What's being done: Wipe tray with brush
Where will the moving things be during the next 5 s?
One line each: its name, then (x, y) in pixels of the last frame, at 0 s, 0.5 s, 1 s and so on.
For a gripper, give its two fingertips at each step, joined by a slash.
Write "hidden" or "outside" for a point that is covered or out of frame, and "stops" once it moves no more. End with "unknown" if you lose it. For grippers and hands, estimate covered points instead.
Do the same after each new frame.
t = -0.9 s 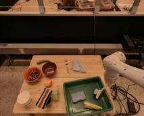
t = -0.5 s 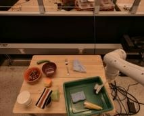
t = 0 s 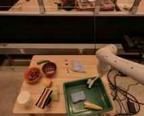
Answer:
white dish brush: (94, 80) (92, 83) (97, 89) (101, 85) (99, 79) (99, 83) (99, 87) (99, 86) (99, 83) (95, 80) (96, 84)
robot's right gripper: (101, 75)/(101, 75) (99, 78)/(98, 77) (104, 83)/(103, 83) (108, 80)/(108, 80) (106, 74)/(105, 74) (99, 76)/(98, 75) (104, 81)/(104, 81) (112, 83)/(111, 82) (110, 77)/(109, 76) (104, 73)/(104, 73) (104, 77)/(103, 76)

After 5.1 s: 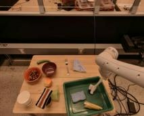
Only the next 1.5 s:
white dish brush: (96, 85) (102, 87) (100, 81) (96, 79)
robot's right gripper: (105, 78)/(104, 77) (111, 79)/(111, 78) (112, 74)/(111, 73) (107, 69)/(106, 69)

